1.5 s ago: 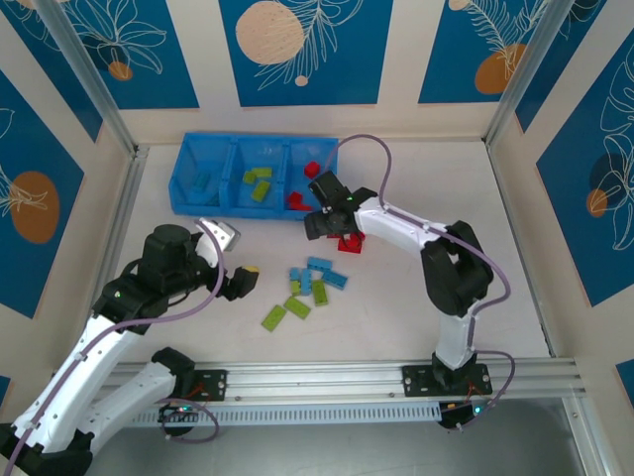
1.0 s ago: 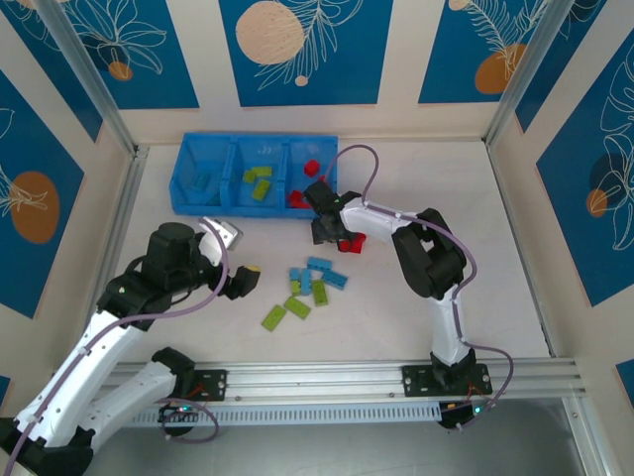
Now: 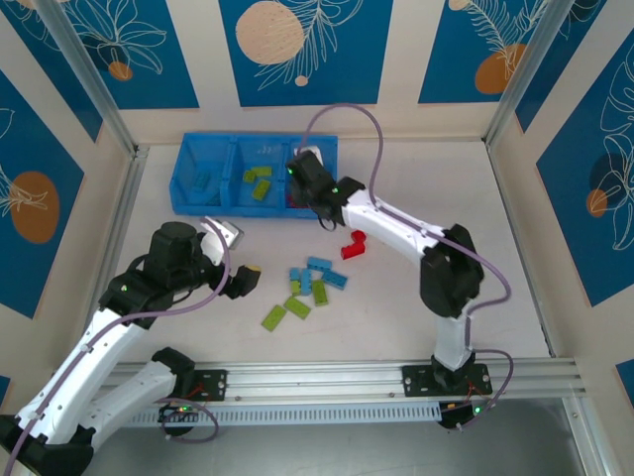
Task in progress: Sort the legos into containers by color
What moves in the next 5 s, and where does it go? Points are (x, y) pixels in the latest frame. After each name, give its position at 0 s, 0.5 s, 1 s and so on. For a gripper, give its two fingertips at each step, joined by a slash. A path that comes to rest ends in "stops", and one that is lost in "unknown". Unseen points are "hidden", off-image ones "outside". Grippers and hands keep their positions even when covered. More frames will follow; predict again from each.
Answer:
small green brick: (295, 288) (295, 288) (295, 288) (295, 288) hidden hidden hidden hidden (270, 186) hidden (270, 205)
robot's left gripper: (227, 246)/(257, 269) (221, 244)/(253, 266) (215, 248)/(249, 254) (282, 280)/(302, 280) (284, 290)/(301, 289) (281, 285)/(291, 285) (280, 290)/(291, 291) (270, 249)/(277, 249) (254, 174)/(269, 172) (256, 211)/(272, 210) (275, 271)/(299, 274)
robot's right gripper: (301, 187)/(316, 184) (289, 161)/(312, 154) (318, 208)/(347, 196) (354, 253)/(387, 248) (351, 253)/(384, 250) (348, 254)/(381, 251) (345, 254)/(378, 252) (321, 272)/(349, 266) (314, 270)/(342, 264) (319, 263)/(349, 259) (323, 261)/(354, 259)

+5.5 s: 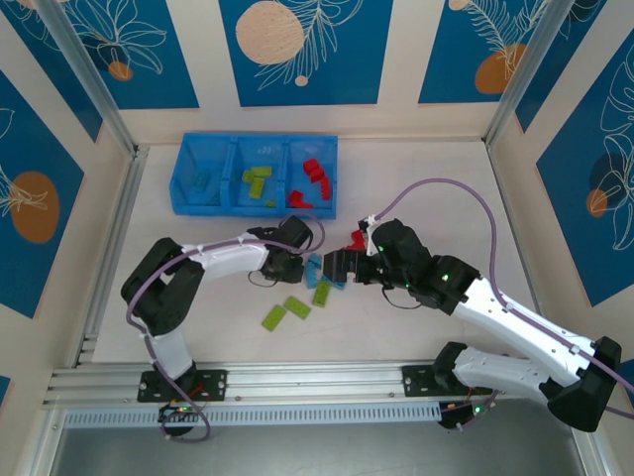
long red brick: (353, 251) (353, 251) (353, 251) (353, 251) (353, 251) (356, 251) (368, 257) (326, 198) (301, 166) (305, 173) (308, 180)
robot's left gripper: (287, 275)/(293, 276) (233, 196)/(239, 194) (204, 169)/(212, 164) (198, 163)/(210, 156) (251, 224)/(267, 234) (251, 238)/(268, 253) (245, 233)/(272, 259) (237, 230)/(266, 256) (233, 228)/(264, 253) (235, 229)/(266, 251) (287, 257)/(315, 259)
robot's right gripper: (326, 262)/(357, 261) (314, 264)/(342, 260) (317, 268)/(345, 264) (326, 266)/(357, 265) (339, 244)/(370, 260) (347, 246)/(362, 257) (366, 252)/(369, 254) (294, 193)/(297, 192) (297, 169)/(310, 168) (300, 189)/(318, 186) (344, 267)/(367, 262)

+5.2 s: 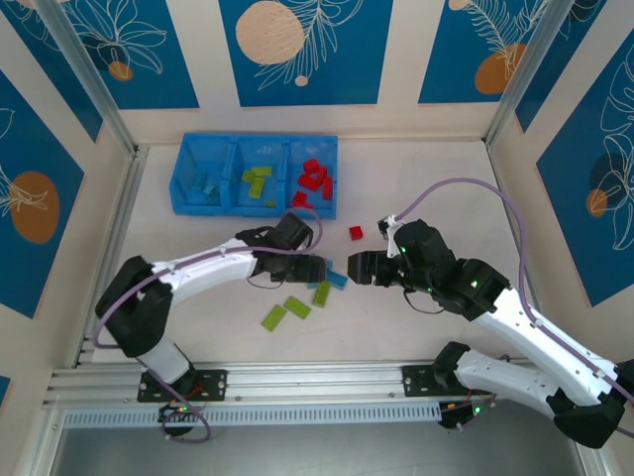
long blue brick: (311, 275) hidden hidden hidden hidden (212, 175) stops
robot's left gripper: (293, 275)/(319, 275) (299, 279)/(313, 279) (303, 280)/(311, 281) (259, 217)/(267, 216) (209, 169)/(219, 165) (212, 177)/(226, 171) (241, 235)/(261, 250) (243, 251)/(267, 277) (221, 242)/(251, 271) (211, 238)/(244, 264) (213, 240)/(247, 263)
robot's right gripper: (350, 262)/(374, 260) (350, 265)/(374, 264) (347, 266)/(370, 266) (341, 267)/(364, 265) (334, 273)/(357, 270) (320, 281)/(346, 279) (311, 294)/(339, 298) (319, 297)/(327, 298) (268, 219)/(277, 217) (252, 183)/(267, 177) (254, 179)/(273, 170)

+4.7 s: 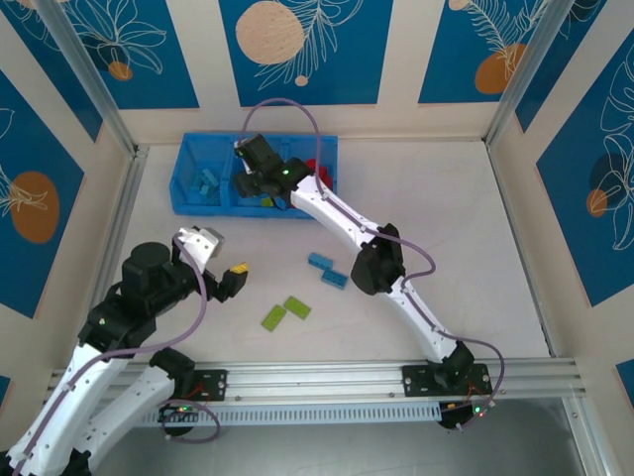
long green brick: (273, 317) (273, 317) (273, 317) (273, 317) hidden hidden hidden (265, 195) stops
robot's left gripper: (212, 238)/(245, 263) (225, 247)/(257, 264) (255, 300)/(284, 315) (268, 316)/(282, 324) (271, 297)/(279, 302) (256, 175)/(265, 175) (249, 165)/(266, 165) (250, 225)/(267, 239) (249, 250)/(272, 280) stops
robot's right gripper: (242, 182)/(258, 175) (292, 208)/(314, 199) (337, 257)/(366, 251) (332, 258)/(361, 254) (329, 256)/(358, 253) (323, 257)/(351, 253) (337, 256)/(368, 256) (350, 239)/(381, 241) (343, 229)/(358, 227) (350, 243)/(366, 242) (353, 254)/(365, 252)

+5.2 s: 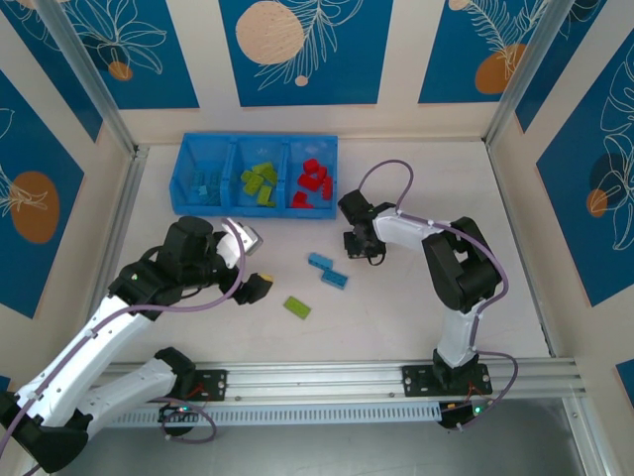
long green brick: (297, 307) (297, 307) (297, 307) (297, 307) hidden hidden hidden hidden (252, 183) stops
robot's left gripper: (246, 249)/(270, 279) (242, 248)/(267, 277) (233, 246)/(261, 274) (232, 247)/(263, 269) (271, 300)/(302, 319) (281, 302)/(311, 320) (290, 302)/(308, 313) (256, 212)/(277, 215) (245, 167)/(274, 167) (257, 202)/(285, 211) (289, 264)/(319, 278)
robot's right gripper: (356, 253)/(363, 252) (321, 211)/(329, 210) (295, 179)/(309, 175) (311, 199)/(332, 191) (346, 252)/(381, 247) (344, 253)/(378, 250) (340, 258)/(374, 256) (337, 259)/(371, 256) (337, 260)/(371, 258) (329, 273)/(364, 269) (346, 266)/(380, 269)

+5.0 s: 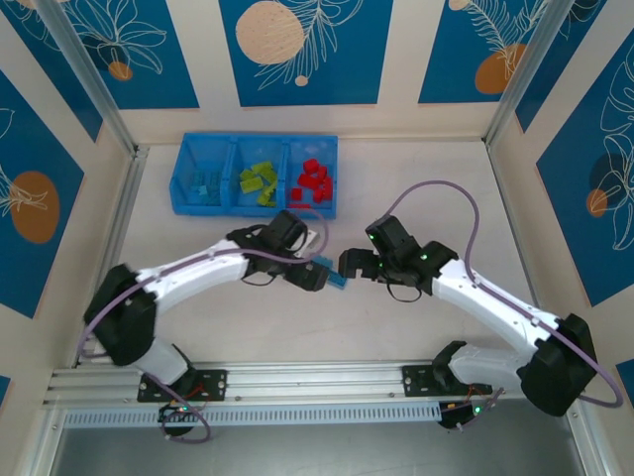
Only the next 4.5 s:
long blue brick: (320, 262) hidden hidden hidden (207, 168) hidden (208, 168) stops
robot's left gripper: (290, 264)/(319, 278) (304, 253)/(333, 268) (309, 258)/(327, 267) (210, 159)/(232, 156) (192, 167)/(219, 156) (256, 176)/(284, 183) (318, 270)/(326, 305) (328, 268)/(324, 301) (328, 272)/(327, 288) (321, 267)/(322, 273)
robot's right gripper: (346, 266)/(381, 269) (359, 272)/(393, 278) (357, 273)/(391, 280) (355, 272)/(389, 278) (355, 271)/(388, 277) (350, 268)/(383, 275) (371, 254)/(404, 264) (376, 257)/(409, 267) stops

